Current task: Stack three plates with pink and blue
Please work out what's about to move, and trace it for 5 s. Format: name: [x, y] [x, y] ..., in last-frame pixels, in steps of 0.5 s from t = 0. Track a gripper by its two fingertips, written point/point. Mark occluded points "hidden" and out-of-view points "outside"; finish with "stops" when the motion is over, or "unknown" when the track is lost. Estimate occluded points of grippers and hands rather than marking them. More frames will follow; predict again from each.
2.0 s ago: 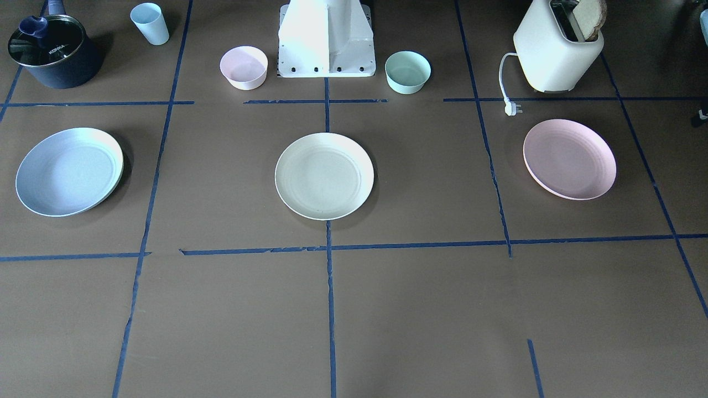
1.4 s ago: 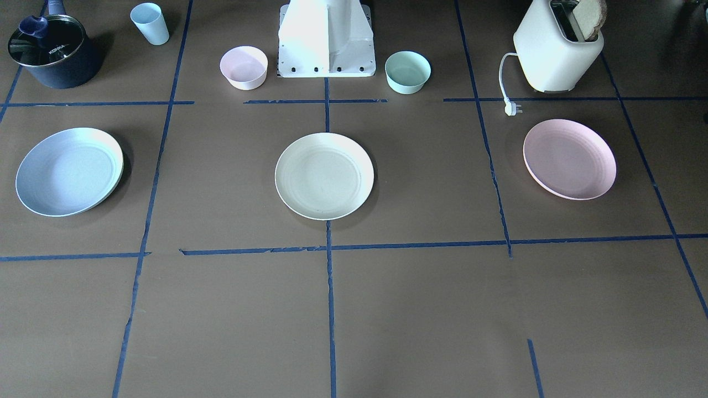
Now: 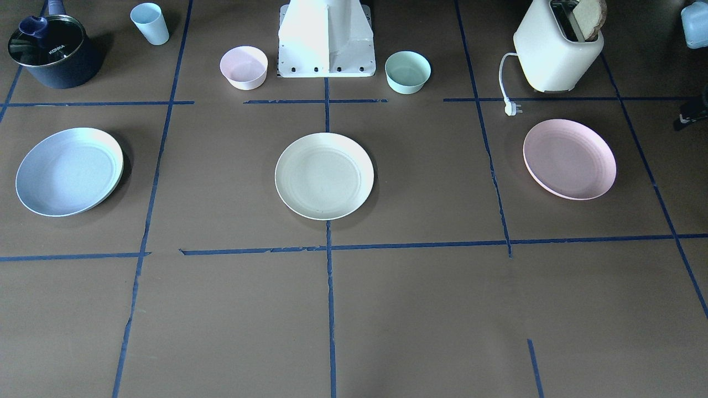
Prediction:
pink plate: [570, 159] [570, 159] [570, 159] [563, 161] [525, 169] [456, 166] [354, 152] [326, 153] [320, 160] [322, 170] [324, 174]
robot's left gripper: outside/[671, 130] [674, 158]/[638, 155] [640, 169]/[608, 166] [618, 169]/[594, 166] [584, 171]/[583, 171] [500, 178]/[498, 178] [382, 162]/[380, 161] [360, 160]/[353, 156] [382, 180]/[361, 172] [427, 189]/[400, 179] [440, 186]/[413, 177]

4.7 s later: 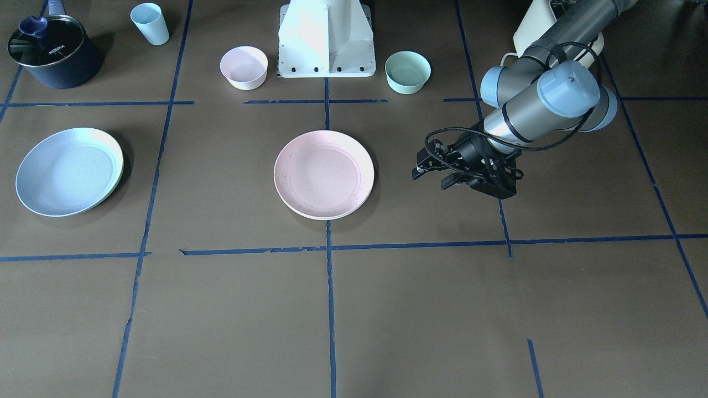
light blue plate: [69, 171] [69, 171] [69, 171] [69, 171] [122, 171] [211, 170] [295, 169] [307, 171] [318, 172] [324, 172] [324, 172]
robot's left gripper: [436, 187]/[409, 177] [440, 186]/[413, 177] [441, 187]/[413, 177] [442, 187]/[414, 177] [443, 187]/[414, 177] [443, 187]/[414, 177] [443, 188]/[415, 178] [443, 187]/[414, 177] [451, 188]/[423, 178] [505, 198]/[477, 189] [608, 214]/[575, 203]
robot's right gripper: outside outside [13, 167]/outside [15, 176]/outside [26, 187]/[24, 188] [123, 193]/[121, 194] [240, 177]/[238, 177] [273, 172]/[272, 173] [269, 171]/[251, 175] [151, 181]/[122, 185] [14, 188]/outside

